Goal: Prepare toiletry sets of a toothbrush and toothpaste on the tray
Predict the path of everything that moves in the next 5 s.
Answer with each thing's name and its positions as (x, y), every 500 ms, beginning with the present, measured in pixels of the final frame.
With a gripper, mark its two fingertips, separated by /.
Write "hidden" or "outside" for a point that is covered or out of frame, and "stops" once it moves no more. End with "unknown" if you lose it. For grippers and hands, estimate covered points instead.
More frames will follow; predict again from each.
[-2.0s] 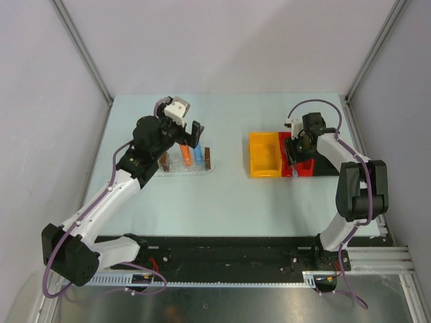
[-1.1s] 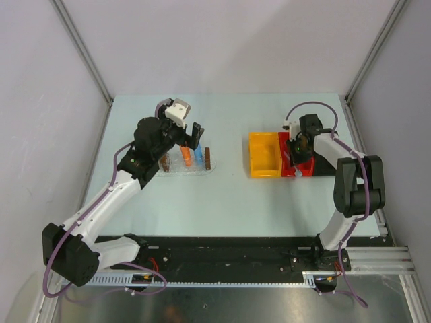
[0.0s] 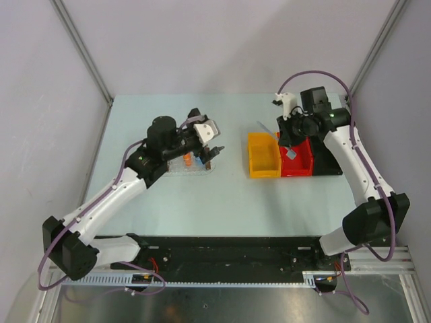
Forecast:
light blue toothbrush: (277, 139) (262, 155) (257, 160) (256, 161) (257, 160) (258, 157) (258, 149) (252, 120) (250, 108) (253, 103) (253, 102)
robot's left gripper: (212, 122)/(224, 146) (235, 139)/(237, 165) (242, 141)/(240, 166) (242, 147)/(241, 159) (239, 155)/(239, 155) (240, 155)/(240, 155) (239, 156)/(239, 156) (239, 136)/(239, 136) (250, 129)/(250, 129) (253, 129)/(253, 129) (254, 129)/(254, 129)
robot's right gripper: (280, 144)/(281, 143) (265, 158)/(265, 157) (259, 163)/(260, 162) (258, 165)/(259, 164) (258, 163)/(259, 163) (258, 163)/(265, 154) (274, 130)/(286, 120) (276, 119)/(290, 106) (256, 119)/(265, 107) (247, 112)/(255, 102) (247, 113)/(252, 105)

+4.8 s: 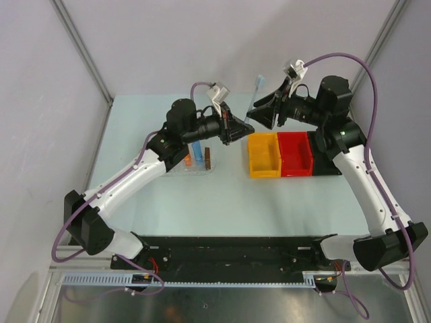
light blue toothbrush: (253, 102) (253, 102) (252, 102) (254, 105) (256, 112) (249, 121) (245, 124) (245, 123) (244, 123) (216, 121) (182, 120)
robot's left gripper: (253, 128)/(253, 128) (254, 129)/(254, 129) (254, 128)/(254, 128) (247, 121)/(255, 131) (234, 114)/(242, 130) (244, 108)/(250, 124) (248, 110)/(250, 119) (250, 114)/(251, 117) (250, 115)/(250, 115) (224, 113)/(224, 113) (178, 109)/(178, 109)
robot's right gripper: (247, 113)/(253, 104) (245, 112)/(249, 107) (244, 113)/(245, 112) (248, 113)/(248, 111) (251, 118)/(252, 116) (244, 128)/(245, 127) (242, 130)/(242, 129) (242, 131)/(242, 130) (241, 135)/(244, 127) (246, 136)/(253, 123) (255, 141)/(262, 131)

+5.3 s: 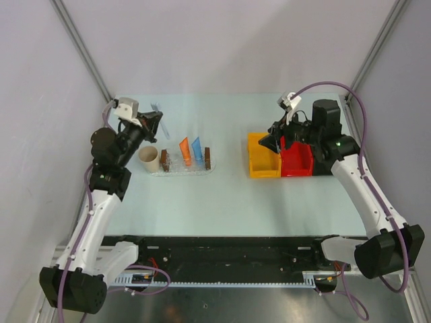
light blue toothbrush: (161, 120) (163, 130) (166, 138) (168, 140) (169, 143) (171, 144) stops
robot's left gripper: (161, 112)/(161, 112) (160, 126)/(160, 126) (164, 128)/(164, 128) (166, 132)/(166, 132) (168, 132)/(168, 132) (170, 135)/(170, 135) (171, 139)/(171, 139) stops
robot's right gripper: (259, 141)/(268, 131) (263, 146)/(273, 135) (267, 148)/(278, 137) (269, 147)/(279, 137) stops

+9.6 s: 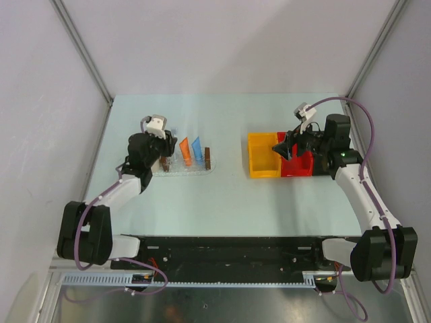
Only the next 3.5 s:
robot's left gripper: (169, 136)/(176, 138) (167, 142)/(175, 144) (163, 145)/(171, 148) (150, 137)/(162, 141) (146, 136)/(160, 140) (137, 121)/(158, 127) (139, 117)/(164, 124) (137, 111)/(163, 116)
robot's right gripper: (273, 147)/(284, 137) (273, 147)/(284, 137) (275, 146)/(287, 136) (282, 140)/(296, 132) (290, 135)/(308, 128) (299, 131)/(320, 124) (304, 127)/(328, 120) (308, 123)/(334, 119)

